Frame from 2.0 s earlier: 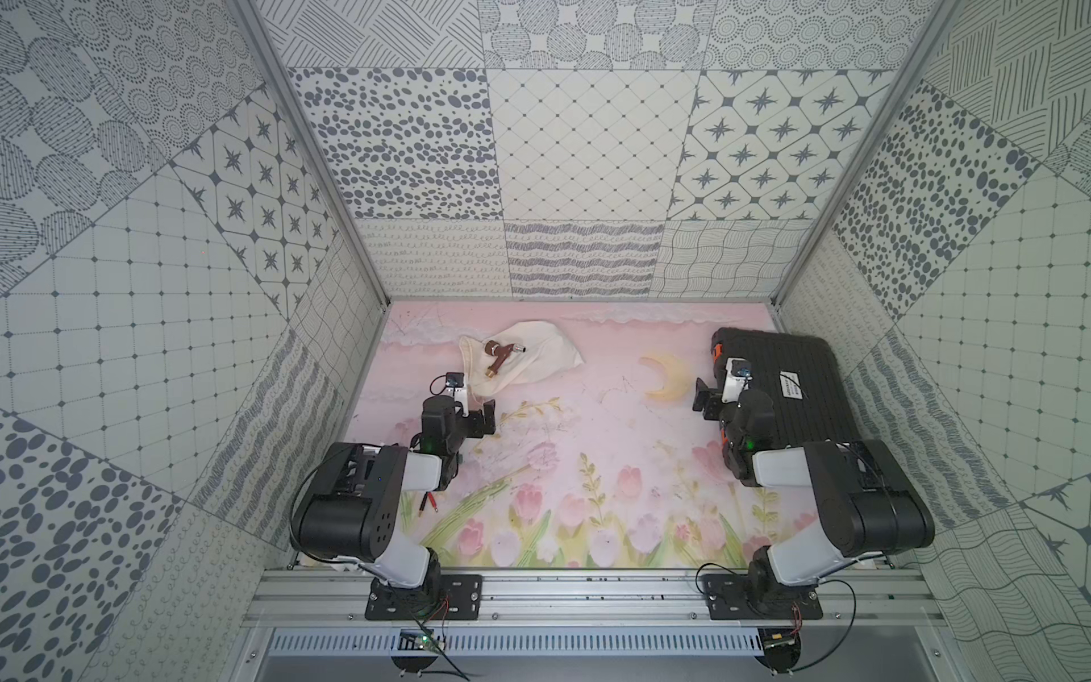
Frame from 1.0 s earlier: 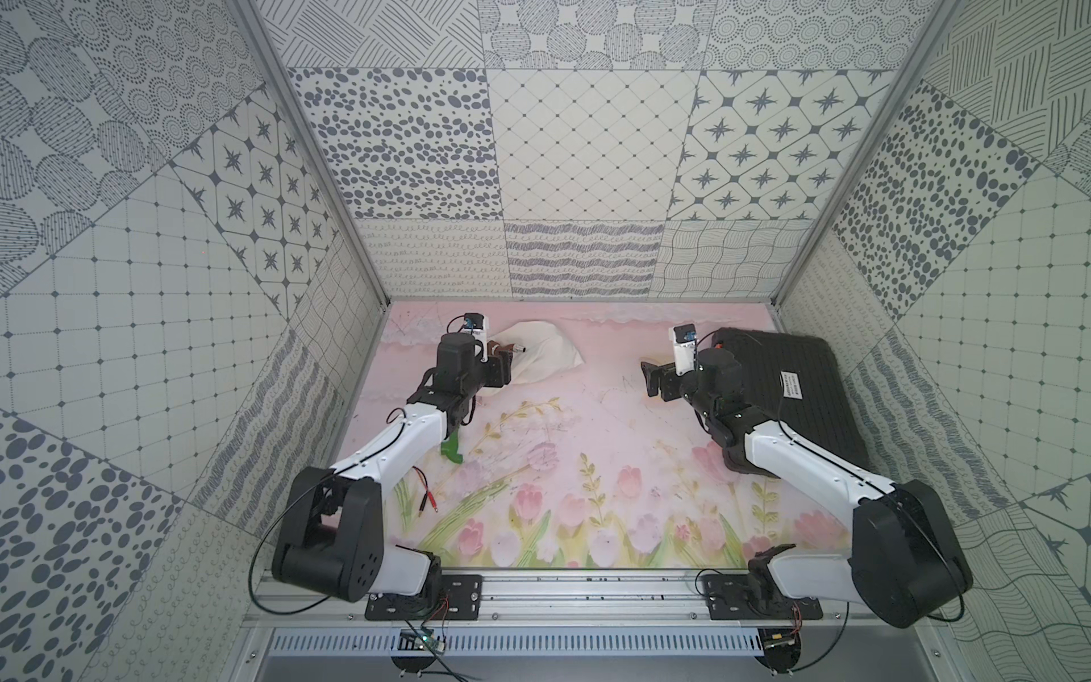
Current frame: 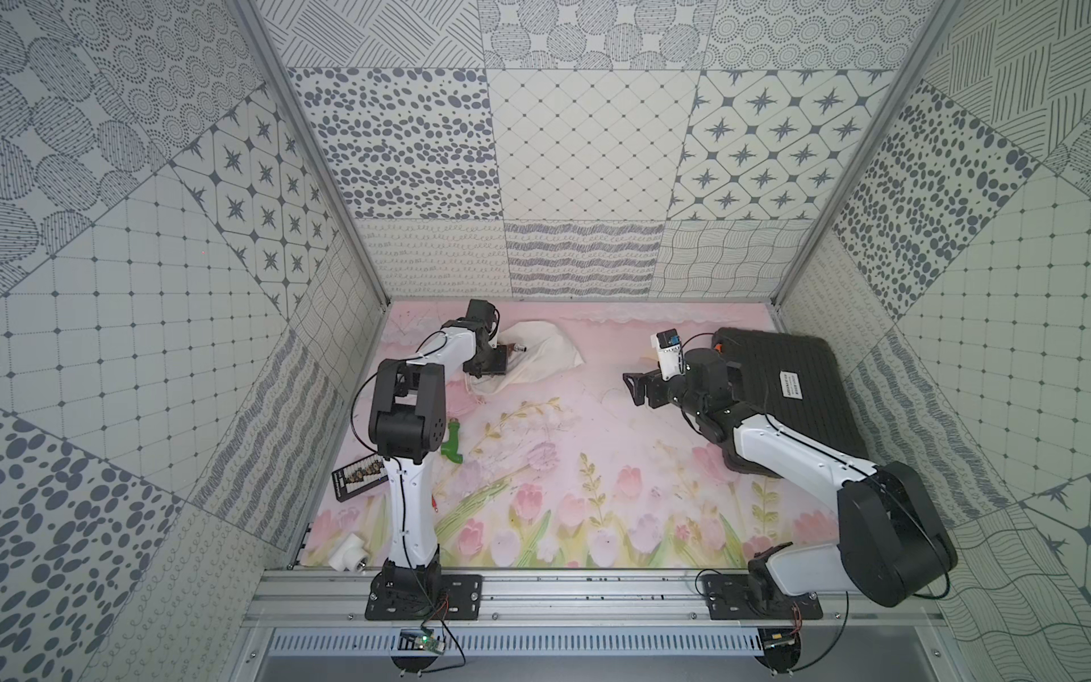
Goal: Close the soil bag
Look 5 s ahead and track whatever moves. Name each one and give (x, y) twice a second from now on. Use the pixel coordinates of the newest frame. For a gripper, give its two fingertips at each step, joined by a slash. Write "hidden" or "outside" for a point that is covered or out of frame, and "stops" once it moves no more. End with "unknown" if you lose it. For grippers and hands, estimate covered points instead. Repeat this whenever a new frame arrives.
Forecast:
cream cloth drawstring bag: (520, 355) (520, 355) (520, 355) (520, 355) (520, 355) (520, 355) (524, 356) (543, 360) (556, 374) (559, 377) (556, 383)
dark red faucet-shaped nozzle: (501, 356) (506, 352) (473, 385) hidden (423, 438) (423, 438) (423, 438) hidden hidden hidden hidden
robot's left gripper: (489, 369)/(504, 369) (499, 368)/(508, 369) (465, 396)/(476, 396) (417, 459)/(428, 453) (416, 438)/(444, 419) (461, 388)/(483, 373) (494, 382)/(495, 381) (575, 386)/(575, 386) (607, 385)/(607, 385) (604, 383)/(607, 381) (585, 356)/(607, 356)
robot's right gripper: (624, 378)/(657, 367) (622, 380)/(654, 370) (624, 377)/(657, 366) (624, 383)/(656, 372) (625, 385)/(657, 374) (623, 384)/(655, 374) (617, 388)/(647, 376) (597, 415)/(626, 398) (594, 420)/(614, 409) (607, 404)/(607, 404) (630, 367)/(630, 367)

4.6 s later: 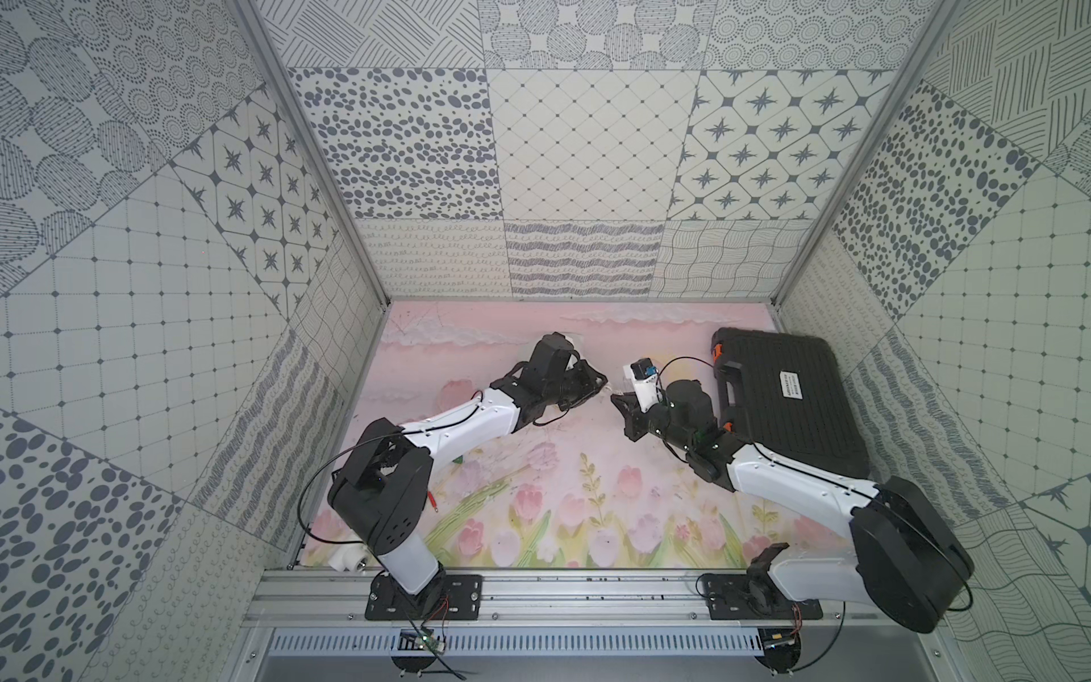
cream cloth drawstring bag: (559, 377) (555, 384) (562, 388) (570, 389) (590, 389) (595, 393) (580, 388) (576, 392) (579, 395) (577, 408) (576, 423)
robot's left gripper: (600, 381)/(606, 377) (585, 354)/(609, 358) (604, 349)/(622, 369) (627, 343)/(636, 359) (613, 368)/(615, 370) (563, 382)/(566, 383) (530, 400)/(548, 409) (592, 345)/(614, 364) (637, 340)/(642, 349) (632, 359)/(632, 360) (624, 377)/(625, 379)
robot's right gripper: (613, 399)/(613, 399) (631, 366)/(631, 366) (635, 359)/(635, 359) (634, 356)/(634, 356) (654, 355)/(654, 355) (658, 349)/(658, 349) (630, 331)/(630, 331) (630, 338)/(630, 338) (634, 341)/(634, 341) (645, 350)/(645, 350) (648, 366)/(648, 366)

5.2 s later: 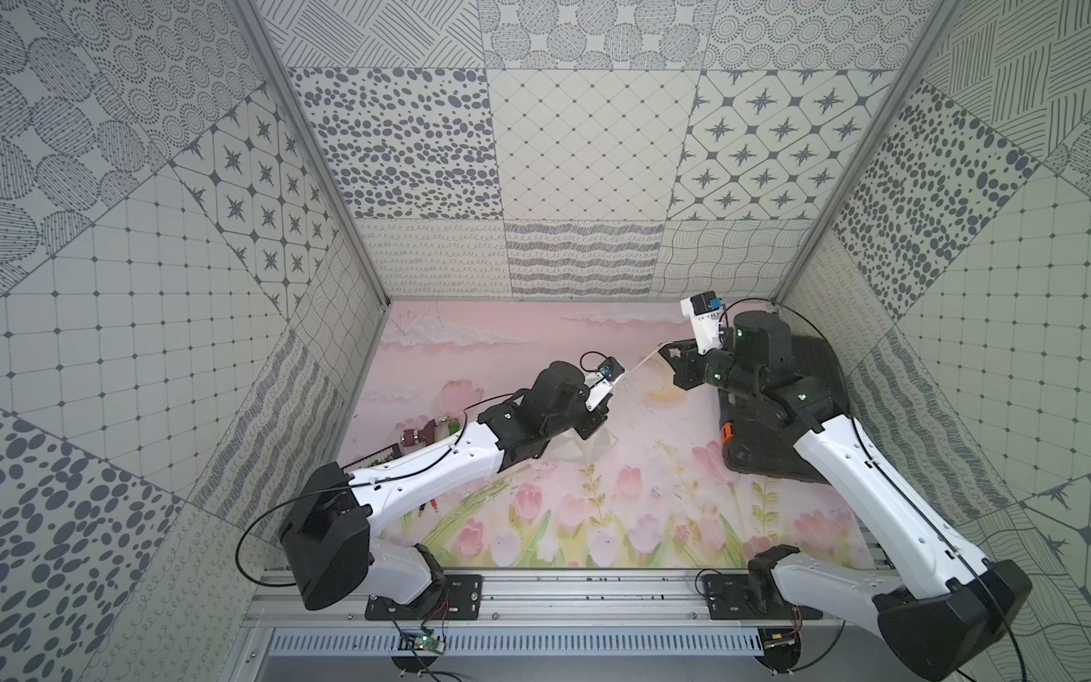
cream cloth drawstring bag: (576, 430) (576, 429) (579, 422) (581, 414) (581, 439) (582, 443) (583, 443) (585, 440) (582, 427) (573, 397) (581, 404)
robot's left gripper: (602, 390)/(606, 394) (568, 400)/(578, 408) (600, 364)/(622, 390) (651, 353)/(653, 355) (633, 391)/(633, 391) (623, 408)/(623, 408) (620, 409)/(621, 410) (622, 404)/(626, 407) (600, 374)/(604, 376) (559, 349)/(565, 353) (575, 363)/(599, 389)
robot's right gripper: (664, 347)/(664, 347) (668, 337)/(668, 337) (660, 321)/(661, 321) (659, 328)/(659, 328) (663, 350)/(664, 350) (665, 358)/(665, 358) (684, 355)/(684, 355) (709, 352)/(709, 352) (703, 339)/(703, 339) (668, 314)/(668, 314) (691, 288)/(691, 288)

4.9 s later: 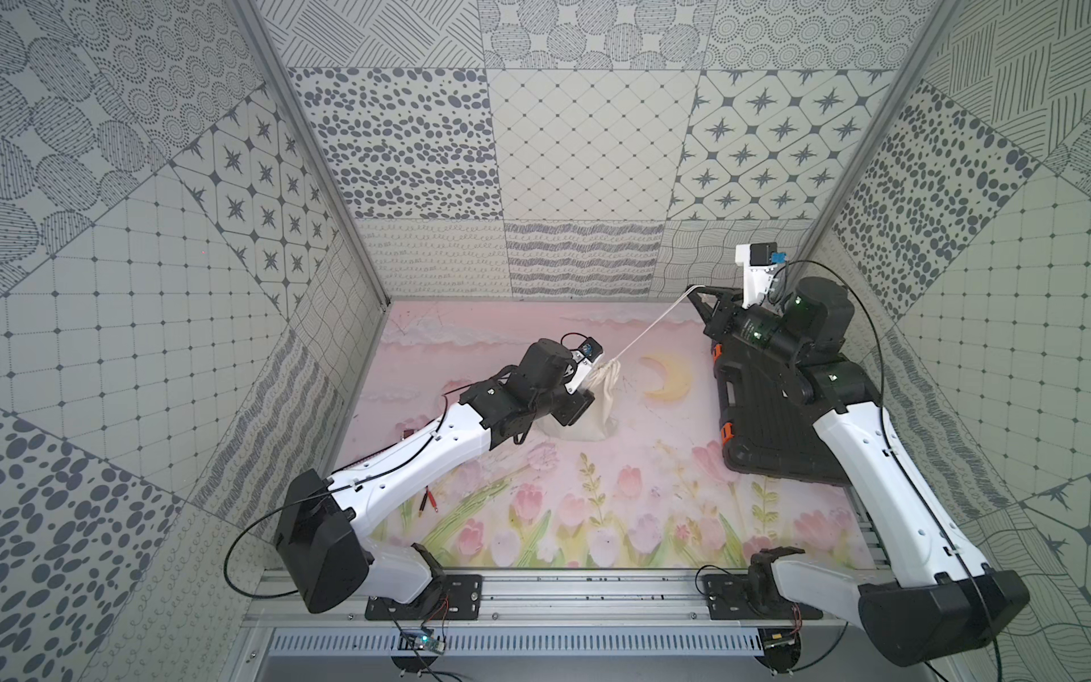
cream cloth drawstring bag: (581, 402) (580, 410) (583, 419) (583, 438) (583, 437) (590, 423) (595, 426) (595, 428) (598, 438) stops
robot's left gripper: (568, 369)/(590, 391) (615, 343)/(637, 369) (633, 371)/(634, 372) (615, 406)/(619, 411) (607, 405)/(610, 407) (592, 399)/(610, 417) (633, 361)/(650, 383) (668, 380)/(673, 388) (664, 404)/(664, 404) (664, 420)/(665, 422) (666, 416)/(666, 416)
robot's right gripper: (689, 290)/(689, 290) (686, 296)/(686, 296) (694, 310)/(694, 310) (691, 330)/(691, 330) (700, 342)/(700, 342) (700, 303)/(700, 303) (690, 314)/(690, 314) (688, 317)/(688, 317) (684, 331)/(684, 331) (685, 339)/(685, 339) (704, 340)/(704, 340)

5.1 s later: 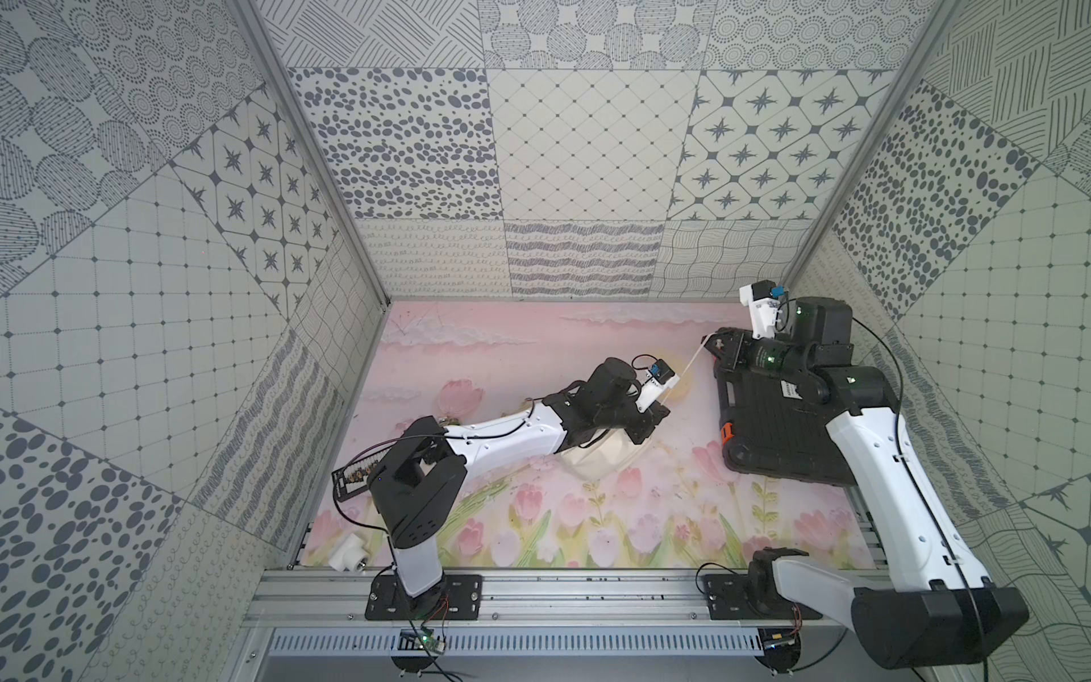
cream cloth drawstring bag: (598, 447) (600, 447) (602, 446) (602, 441) (587, 425) (572, 410) (577, 418) (585, 422) (590, 431) (592, 440) (593, 440)
robot's left gripper: (666, 415)/(666, 415) (657, 419)/(657, 419) (654, 418)/(657, 421) (643, 411)/(646, 414) (576, 326)/(579, 328) (572, 396)/(575, 398) (584, 399)/(608, 423) (629, 390)/(646, 408) (641, 417)/(642, 417) (640, 432)/(641, 433) (637, 424)/(640, 428)
robot's right gripper: (706, 339)/(706, 339) (703, 346)/(704, 347) (715, 346)/(715, 346) (718, 342)/(718, 343) (685, 309)/(685, 309) (657, 337)/(657, 337) (675, 323)/(675, 323) (676, 325)/(676, 325) (675, 332)/(675, 332) (677, 347)/(678, 347) (694, 345)/(694, 345)

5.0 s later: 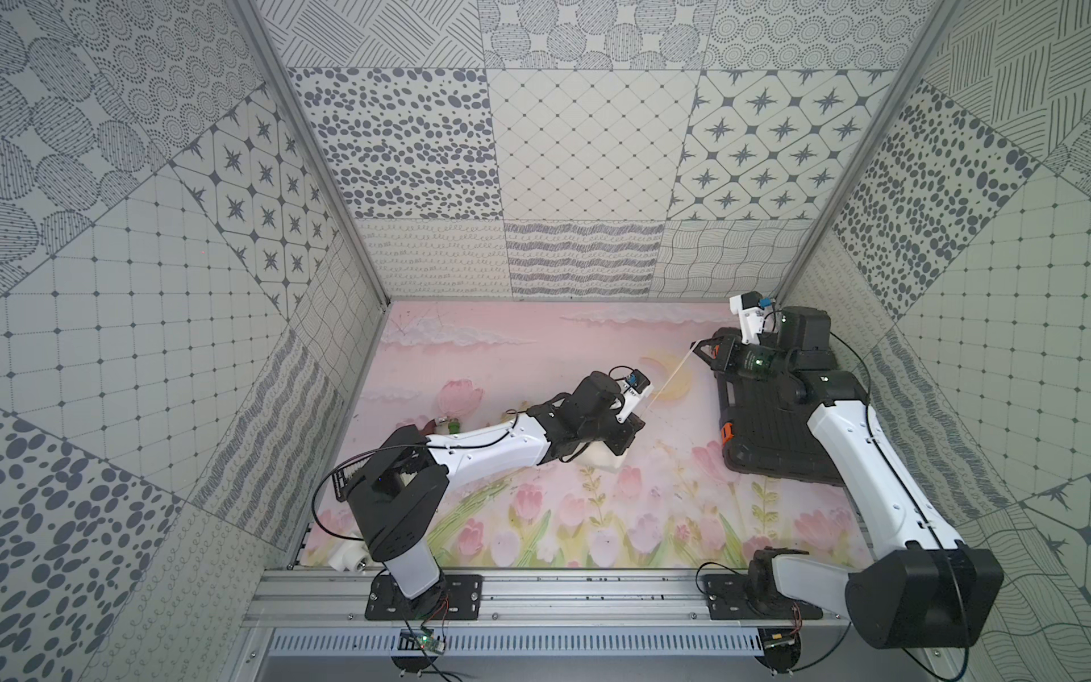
cream cloth drawstring bag: (593, 440) (595, 434) (588, 418) (552, 376) (538, 380) (549, 405) (550, 408) (553, 410) (554, 409) stops
robot's left gripper: (637, 424)/(641, 428) (640, 421)/(642, 423) (612, 384)/(615, 385) (545, 295)/(548, 297) (549, 370)/(552, 373) (571, 401)/(594, 421) (588, 385)/(608, 401) (613, 399)/(616, 402) (622, 416)/(622, 416) (620, 424)/(620, 424) (631, 421)/(632, 422)
robot's right gripper: (695, 345)/(695, 345) (708, 350)/(708, 350) (701, 338)/(701, 338) (651, 300)/(651, 300) (636, 318)/(636, 318) (653, 325)/(653, 325) (648, 338)/(648, 338) (651, 336)/(651, 336) (657, 335)/(657, 335) (658, 342)/(659, 342) (676, 342)/(676, 342)

